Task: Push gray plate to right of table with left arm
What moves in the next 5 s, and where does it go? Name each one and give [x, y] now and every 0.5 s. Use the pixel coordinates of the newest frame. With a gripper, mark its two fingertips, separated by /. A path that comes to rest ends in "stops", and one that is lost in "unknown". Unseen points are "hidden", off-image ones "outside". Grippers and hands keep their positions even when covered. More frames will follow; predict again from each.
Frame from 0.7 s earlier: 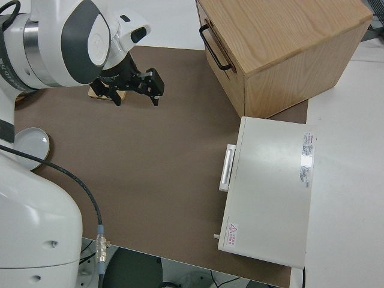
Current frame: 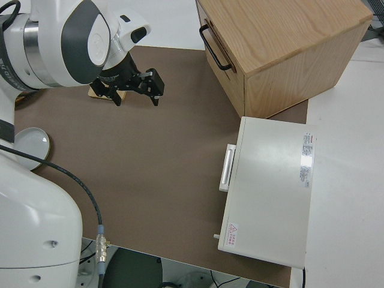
gray plate: [28, 149] [28, 149] [28, 149] [28, 149] [28, 149] [28, 149] [28, 149] [28, 149] [30, 150] [33, 150] [52, 150]
left gripper: outside outside outside outside outside outside outside [20, 151]/[22, 148] [18, 150]/[20, 148] [17, 150]/[19, 148] [35, 152]/[37, 149]

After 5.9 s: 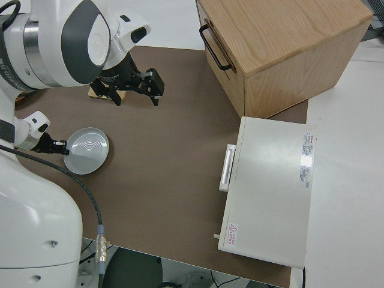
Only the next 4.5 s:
gray plate: [86, 151] [102, 153] [119, 155] [134, 157] [138, 158] [142, 158] stops
left gripper: [67, 155]/[69, 152] [83, 157]/[84, 155] [98, 160]/[100, 158] [112, 162]/[114, 160] [105, 161]/[117, 157] [99, 159]/[120, 154] [69, 146]/[91, 145] outside outside outside

